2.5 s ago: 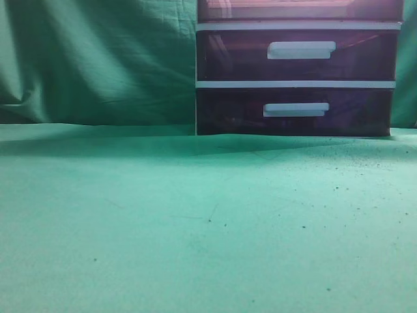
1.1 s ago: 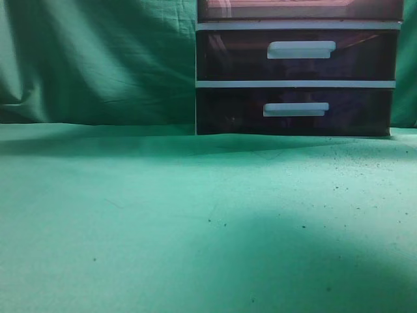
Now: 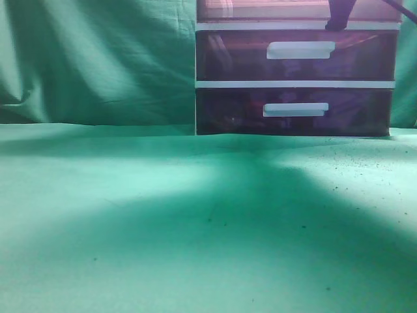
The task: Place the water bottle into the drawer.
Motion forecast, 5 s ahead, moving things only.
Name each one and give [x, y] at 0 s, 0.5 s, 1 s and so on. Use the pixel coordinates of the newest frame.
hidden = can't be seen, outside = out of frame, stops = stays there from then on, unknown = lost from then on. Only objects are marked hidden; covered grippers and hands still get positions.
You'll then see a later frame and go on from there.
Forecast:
clear water bottle: hidden hidden hidden hidden [225, 2] [228, 5] [232, 5] [237, 6] [248, 6] [271, 5] [305, 6]
translucent purple drawer: [300, 10] [306, 8] [310, 7] stops

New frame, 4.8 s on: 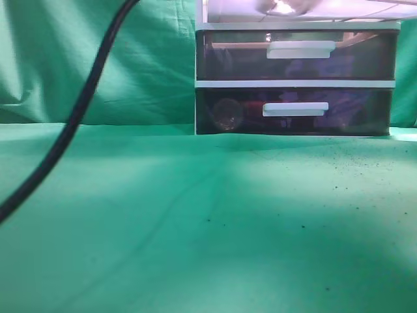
clear water bottle: [288, 5] [339, 7] [337, 7] [329, 8] [318, 9] [316, 9] stops
translucent purple drawer: [310, 7] [310, 7] [307, 8] [303, 9] [300, 10] stops

